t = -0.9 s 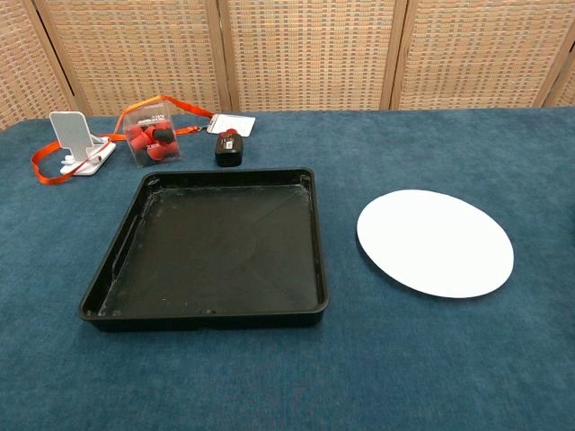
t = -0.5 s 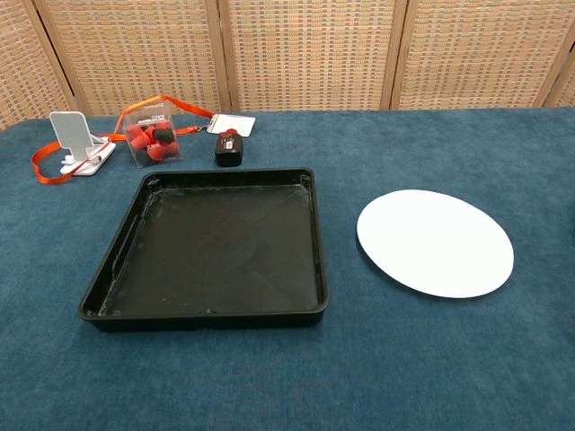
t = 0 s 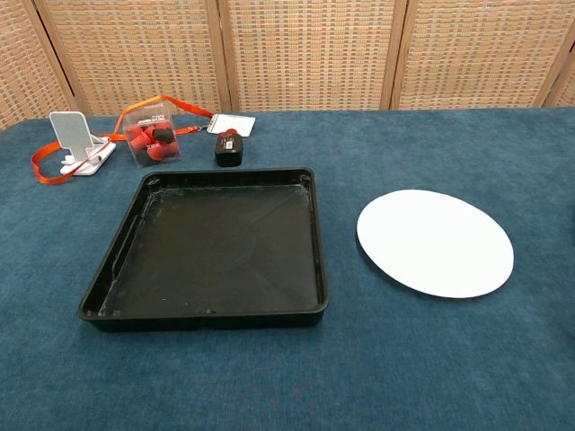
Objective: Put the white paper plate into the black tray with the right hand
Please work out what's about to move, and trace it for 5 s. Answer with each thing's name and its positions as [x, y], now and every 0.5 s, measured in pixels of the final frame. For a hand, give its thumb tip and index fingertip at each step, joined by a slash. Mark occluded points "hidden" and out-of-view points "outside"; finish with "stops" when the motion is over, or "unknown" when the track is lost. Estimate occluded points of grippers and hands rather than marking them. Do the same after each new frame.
white paper plate: [435, 243] [435, 243] [435, 243] [434, 243] [433, 242] [433, 239] [431, 234] [431, 224] [432, 213] [404, 168] [348, 144]
right robot hand: outside [535, 310]/[498, 202] [491, 309]/[464, 216] [483, 299]/[459, 217] [477, 295]/[454, 219] [471, 289]/[449, 231] [466, 277]/[455, 247] [459, 262]/[464, 252] [456, 242]/[464, 236] [429, 194]/[436, 187] [374, 172]/[380, 165]

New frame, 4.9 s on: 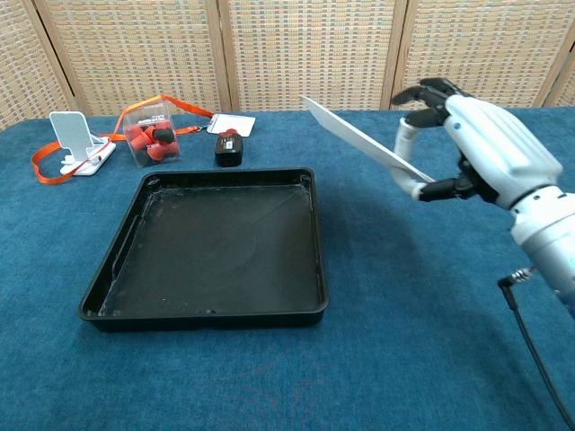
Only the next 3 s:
white paper plate: [368, 142] [294, 151] [231, 160] [210, 179] [232, 217] [236, 232] [237, 238]
right robot hand: [394, 170]/[400, 163] [319, 177]/[326, 170] [255, 187]/[264, 179] [232, 205]/[237, 185] [245, 240]/[237, 159] [301, 234]/[296, 139] [434, 239]/[413, 126]

